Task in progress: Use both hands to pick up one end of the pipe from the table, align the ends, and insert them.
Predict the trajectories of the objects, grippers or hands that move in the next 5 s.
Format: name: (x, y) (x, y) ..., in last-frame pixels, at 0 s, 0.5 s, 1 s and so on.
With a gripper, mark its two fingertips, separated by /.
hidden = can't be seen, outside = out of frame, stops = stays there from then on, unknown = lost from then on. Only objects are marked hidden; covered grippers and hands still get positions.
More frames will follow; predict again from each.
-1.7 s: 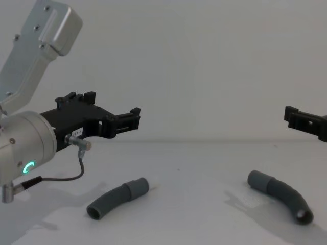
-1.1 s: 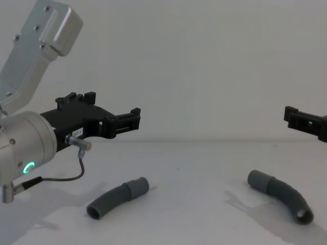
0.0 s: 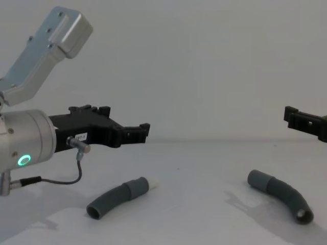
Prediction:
robot's left gripper: (108, 111)/(145, 129) (109, 131)/(141, 150) (106, 141)/(136, 160) (109, 151)/(139, 170) (109, 160)/(138, 179) (109, 167)/(137, 186) (110, 171)/(138, 190) (111, 174)/(139, 193) (112, 176)/(139, 194) (118, 180)/(134, 191) (120, 182)/(129, 188)

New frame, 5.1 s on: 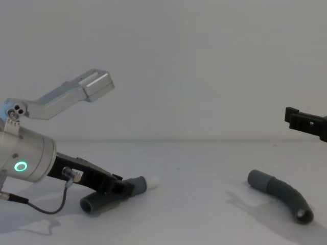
robot's right gripper: (290, 119)/outside (291, 131)/outside (281, 156)/(314, 143) (276, 176)/(306, 160) (271, 187)/(300, 169) (263, 189)/(292, 175) (259, 194)/(288, 181) (260, 199)/(290, 186) (262, 201)/(292, 188) (263, 202)/(292, 189) (267, 200)/(288, 191)

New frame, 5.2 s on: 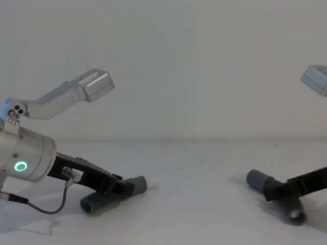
gray hose with white connector: (119, 191) (119, 191) (119, 183) (121, 166) (127, 155) (130, 158) (137, 162) (145, 163) (149, 166) (152, 168) (152, 168)
gray hose with socket end: (279, 193) (282, 194) (279, 182) (275, 164) (273, 158) (268, 163) (261, 169) (256, 173) (256, 173) (255, 170) (257, 170)
robot's left gripper: (120, 182)/(129, 188) (120, 182)/(129, 188) (120, 181)/(129, 188) (122, 158)/(131, 165) (130, 144)/(138, 153) (134, 148)/(140, 157) (141, 150)/(146, 161) (150, 152)/(154, 163) (154, 155)/(158, 166) (157, 156)/(160, 167) (157, 154)/(160, 165)
robot's right gripper: (270, 199)/(285, 192) (275, 197)/(283, 194) (273, 194)/(281, 190) (267, 168)/(274, 164) (263, 162)/(268, 155) (256, 169)/(259, 160) (248, 174)/(251, 165) (244, 178)/(246, 170) (243, 178)/(245, 170) (243, 176)/(245, 167) (246, 178)/(248, 169)

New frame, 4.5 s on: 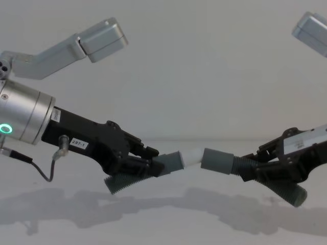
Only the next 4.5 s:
gray hose with white connector: (152, 168) (152, 168) (151, 168) (151, 169) (152, 170) (153, 171) (154, 173) (156, 174) (161, 174) (162, 174)
robot's left gripper: (157, 156)/(160, 167) (157, 154)/(160, 165) (155, 155)/(159, 166) (156, 159)/(159, 171) (157, 159)/(160, 171) (157, 160)/(160, 172) (158, 162)/(161, 174) (161, 163)/(164, 175) (165, 164)/(167, 176) (166, 163)/(168, 175)

